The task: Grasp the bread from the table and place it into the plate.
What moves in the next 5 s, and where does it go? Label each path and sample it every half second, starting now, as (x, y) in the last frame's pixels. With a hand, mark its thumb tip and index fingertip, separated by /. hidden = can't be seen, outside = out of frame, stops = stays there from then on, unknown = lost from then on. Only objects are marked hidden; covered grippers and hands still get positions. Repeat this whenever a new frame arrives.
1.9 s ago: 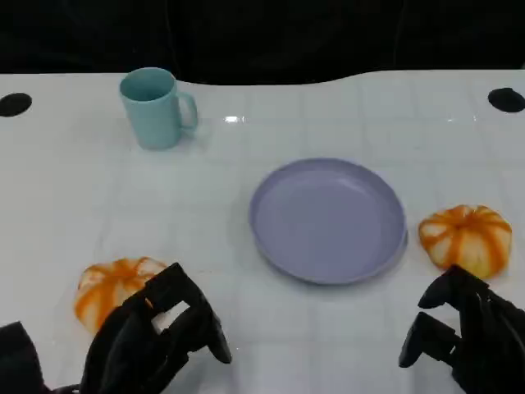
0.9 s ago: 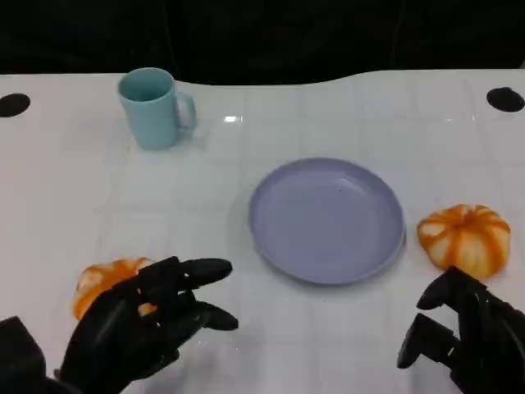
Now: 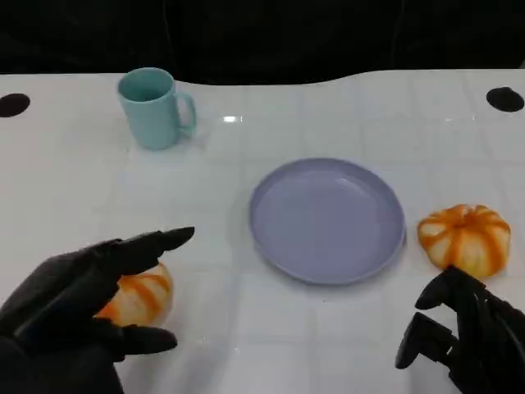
orange striped bread: (123, 297) (123, 297) (123, 297) (123, 297) (124, 297) (126, 297) (129, 294) (133, 288) (137, 278) (144, 253) (163, 217)
left robot hand: (175, 341)/(193, 231) (147, 342)/(181, 228) (134, 335)/(177, 231) (129, 330)/(169, 241) (124, 324)/(159, 251) (125, 319)/(158, 257) (129, 315)/(161, 260) (138, 310)/(160, 261) (146, 301)/(160, 258) (156, 277)/(168, 232) (176, 244)/(187, 197)

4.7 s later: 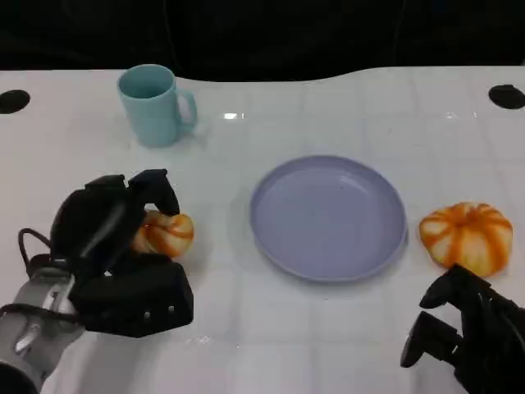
orange striped bread: (150, 235) (171, 205) (210, 185) (249, 185) (288, 185) (319, 185) (319, 190) (320, 207) (320, 221) stops
left robot hand: (164, 259)/(174, 214) (185, 233)/(196, 185) (222, 214)/(236, 163) (258, 215)/(276, 165) (291, 217)/(317, 166) (322, 216)/(349, 166) (326, 220)/(352, 171) (330, 222)/(355, 153) (335, 220)/(358, 134) (331, 201)/(351, 112) (322, 204)/(339, 122)
right robot hand: (404, 364)/(422, 305) (404, 366)/(421, 306) (403, 369)/(420, 309) (404, 369)/(421, 309) (403, 369)/(420, 309) (402, 372)/(418, 311) stops

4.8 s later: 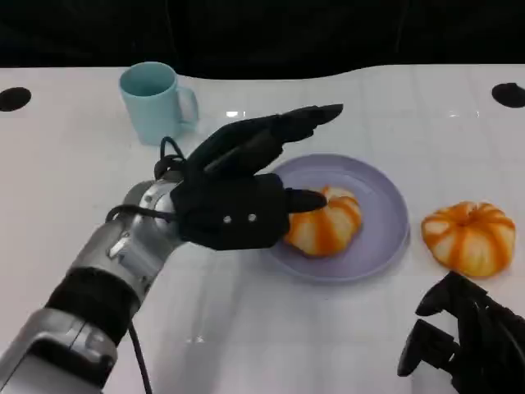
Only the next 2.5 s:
left robot hand: (325, 200)/(341, 108) (317, 209)/(336, 144) (290, 245)/(298, 197) (268, 277)/(264, 241) (249, 323)/(236, 281) (236, 351)/(221, 309)

